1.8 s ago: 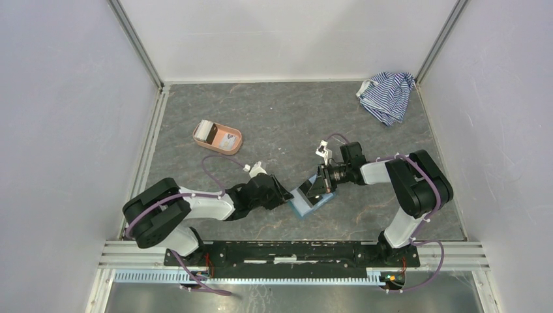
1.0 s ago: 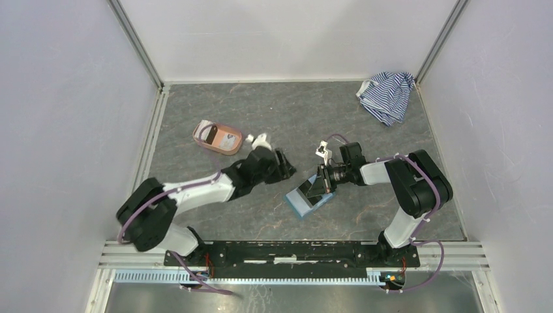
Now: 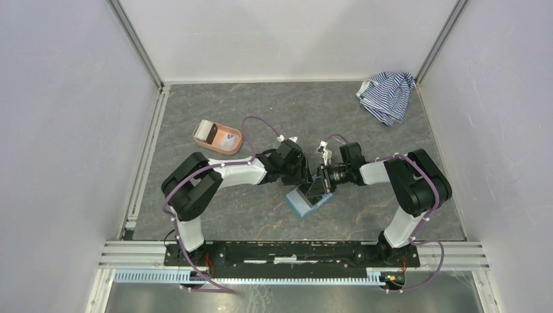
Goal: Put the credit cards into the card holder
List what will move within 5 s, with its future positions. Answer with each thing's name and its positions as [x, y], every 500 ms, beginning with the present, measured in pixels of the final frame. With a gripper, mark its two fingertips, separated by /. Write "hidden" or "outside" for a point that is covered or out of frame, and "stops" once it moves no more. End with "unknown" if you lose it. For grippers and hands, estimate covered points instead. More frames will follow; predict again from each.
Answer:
robot's left gripper: [299, 183]/[311, 181] [300, 183]/[310, 182] [300, 183]/[309, 182] [299, 183]/[308, 183] [300, 185]/[308, 185] [300, 186]/[309, 186] [300, 181]/[309, 181] [293, 174]/[303, 173] [275, 174]/[284, 173] [284, 192]/[290, 191] [293, 216]/[295, 216]
robot's right gripper: [307, 195]/[308, 195] [306, 196]/[308, 195] [306, 195]/[309, 193] [309, 193]/[312, 190] [311, 190]/[314, 187] [311, 190]/[315, 186] [311, 190]/[314, 186] stops

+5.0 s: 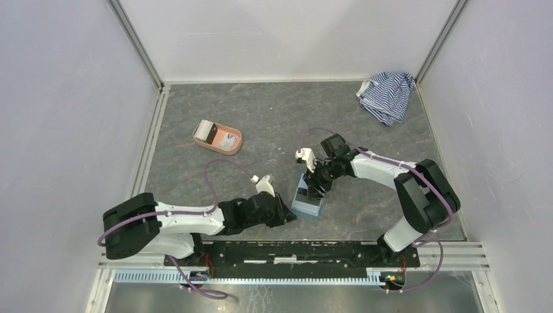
robot's left gripper: [294, 217]/[295, 216] [298, 221]/[299, 221] [295, 212]/[296, 212] [290, 205]/[291, 204] [281, 197]/[283, 197] [267, 181]/[279, 180] [263, 181]/[279, 180] [262, 178]/[278, 176] [237, 143]/[255, 138] [209, 122]/[231, 123] [196, 128]/[217, 131]
robot's right gripper: [308, 197]/[311, 189] [308, 199]/[310, 190] [305, 203]/[306, 194] [305, 204]/[306, 195] [305, 199]/[307, 190] [307, 190]/[308, 186] [309, 193]/[309, 193] [309, 193]/[309, 193] [314, 173]/[314, 171] [306, 166]/[306, 154] [309, 176]/[308, 165]

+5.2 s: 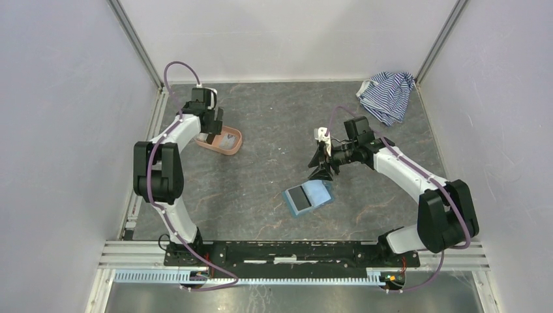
black credit card: [212, 133] [212, 133] [212, 133] [212, 133] [210, 133] [208, 133] [207, 133] [206, 133] [206, 131] [221, 128] [255, 155]
robot's left gripper: [193, 129]/[214, 131] [193, 130]/[211, 133] [193, 132]/[211, 135] [194, 131]/[210, 133] [195, 131]/[208, 133] [196, 129]/[207, 131] [198, 130]/[204, 131] [203, 130]/[203, 131] [205, 129]/[205, 129] [217, 126]/[217, 126] [259, 154]/[259, 154]

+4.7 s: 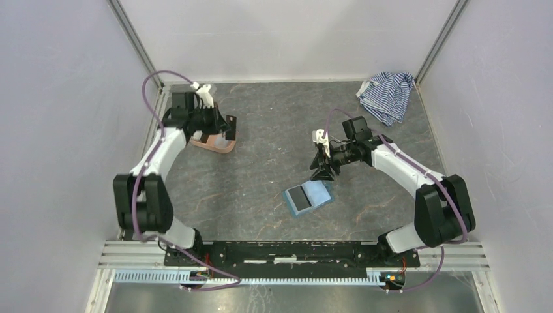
black credit card: [231, 127] [271, 173] [289, 191] [296, 194] stops
robot's left gripper: [231, 128]/[231, 128] [273, 171]/[273, 171] [294, 192]/[294, 192] [295, 194]/[295, 194] [296, 193]/[296, 193] [294, 191]/[294, 191] [294, 191]/[294, 191] [296, 195]/[296, 195] [296, 197]/[296, 197] [296, 197]/[296, 197] [296, 192]/[296, 192]
robot's right gripper: [311, 178]/[310, 168] [318, 174]/[321, 164] [321, 186]/[327, 173] [323, 186]/[328, 176] [320, 190]/[324, 181] [325, 182]/[329, 175] [325, 191]/[327, 186] [325, 198]/[327, 193] [323, 198]/[324, 194] stops

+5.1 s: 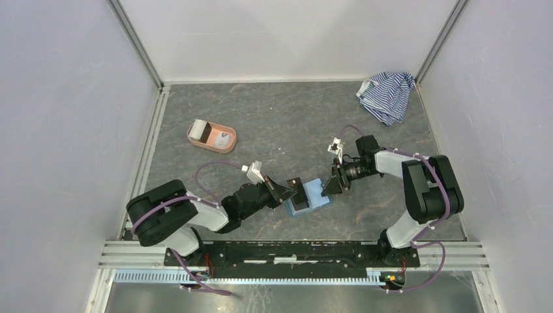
robot's right gripper: [321, 194]/[323, 190] [321, 194]/[323, 190] [318, 195]/[319, 192] [316, 196]/[317, 194] stops

